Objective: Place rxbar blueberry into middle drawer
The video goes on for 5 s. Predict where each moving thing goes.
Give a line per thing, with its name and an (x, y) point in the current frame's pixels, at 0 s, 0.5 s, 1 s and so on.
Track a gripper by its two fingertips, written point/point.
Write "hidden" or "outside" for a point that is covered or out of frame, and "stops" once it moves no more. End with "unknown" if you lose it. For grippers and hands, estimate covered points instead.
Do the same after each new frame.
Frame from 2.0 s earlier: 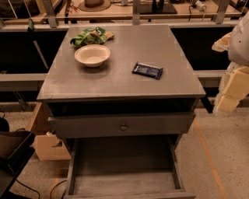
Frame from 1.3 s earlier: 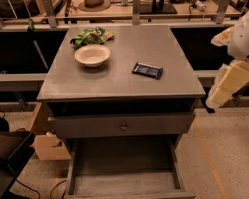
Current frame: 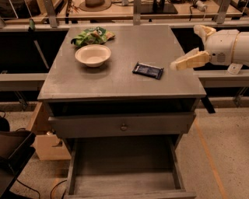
white gripper with yellow fingers: (172, 67)/(195, 28) (163, 70)/(184, 36) (154, 73)/(172, 43) (147, 77)/(164, 48) (145, 83)/(160, 54) (144, 83)/(155, 61) (144, 81)/(150, 65) (144, 79)/(149, 67) stops

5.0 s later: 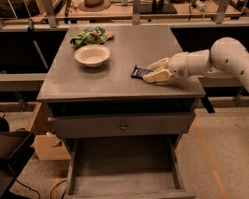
dark blue snack bar: (146, 73) (146, 73) (146, 73) (153, 73) (174, 71) (193, 70) (207, 73) (188, 94) (161, 126) (147, 156) (139, 169)
white gripper with yellow fingers: (144, 78)/(148, 67) (144, 78)/(148, 67) (144, 78)/(148, 67) (151, 78)/(155, 66) (171, 77)/(177, 62) (189, 78)/(195, 60) (202, 82)/(209, 61) (183, 103)/(189, 83) (156, 135)/(162, 116) (142, 165)/(146, 147) (135, 177)/(139, 160)

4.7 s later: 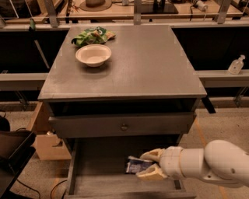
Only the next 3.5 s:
dark blue snack bar: (142, 166) (138, 171) (133, 167) (130, 161) (130, 161) (131, 162) stops
white gripper with yellow fingers: (137, 175)/(141, 157) (134, 178)/(138, 161) (130, 173)/(134, 158) (128, 166)/(131, 154) (128, 165)/(130, 154) (130, 167)/(131, 155) (130, 165)/(132, 154) (130, 166)/(132, 150)

